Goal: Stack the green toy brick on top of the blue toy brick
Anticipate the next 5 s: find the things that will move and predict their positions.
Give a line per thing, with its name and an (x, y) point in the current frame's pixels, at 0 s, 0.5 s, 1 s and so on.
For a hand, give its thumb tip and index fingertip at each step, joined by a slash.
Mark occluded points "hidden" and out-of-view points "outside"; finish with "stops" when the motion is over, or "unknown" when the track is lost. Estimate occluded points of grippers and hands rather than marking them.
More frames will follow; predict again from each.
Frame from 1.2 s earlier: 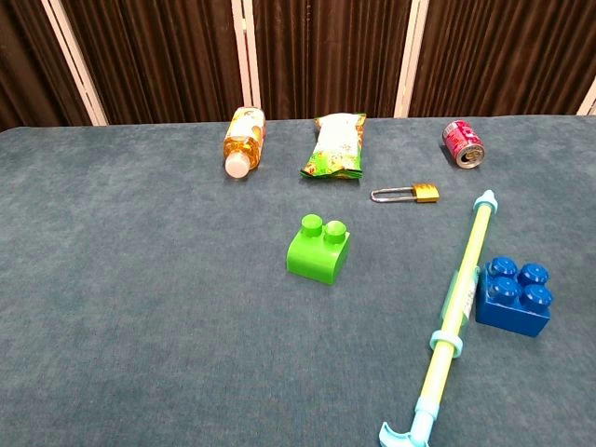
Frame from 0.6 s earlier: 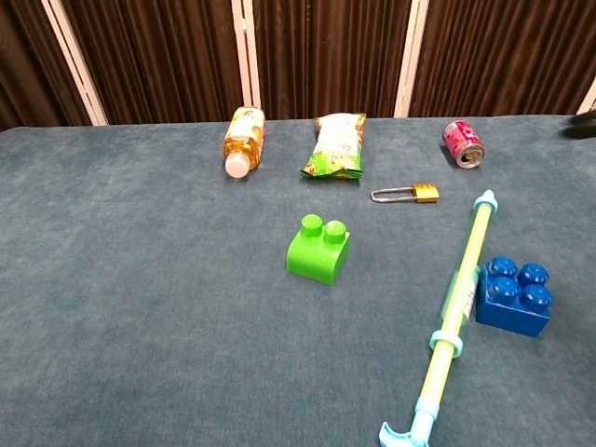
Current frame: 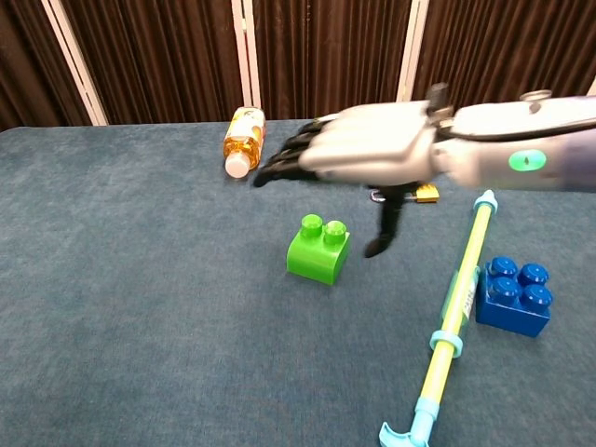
green toy brick: (319, 250) (319, 250) (319, 250) (329, 259) (312, 215) (443, 183) (541, 222) (544, 264) (539, 271) (531, 282) (529, 286)
five-fingered robot hand: (368, 254)/(256, 183) (329, 263)/(225, 223) (363, 259)/(261, 224) (358, 260)/(297, 245) (345, 223)/(284, 199) (480, 194)/(413, 165) (576, 229)/(502, 203) (578, 265)/(503, 247) (573, 271)/(498, 255) (566, 279)/(490, 267) (565, 284)/(489, 271)

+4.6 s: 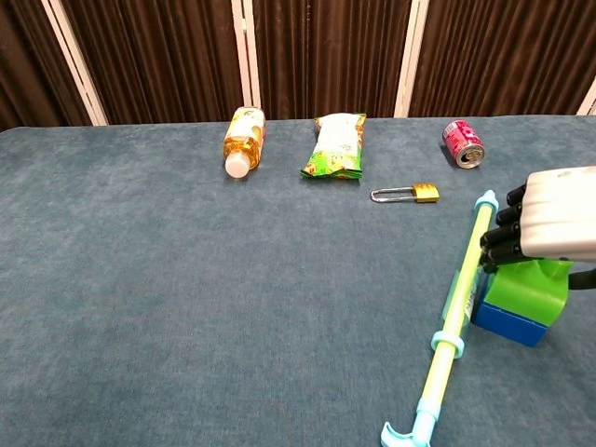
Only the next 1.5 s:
green toy brick: (529, 284) (530, 286) (537, 287) (541, 288)
blue toy brick: (513, 305) (515, 306) (523, 309) (527, 310)
five-fingered robot hand: (564, 281)/(489, 269) (565, 285)/(489, 272) (584, 280)/(480, 261) (594, 247)/(512, 198)

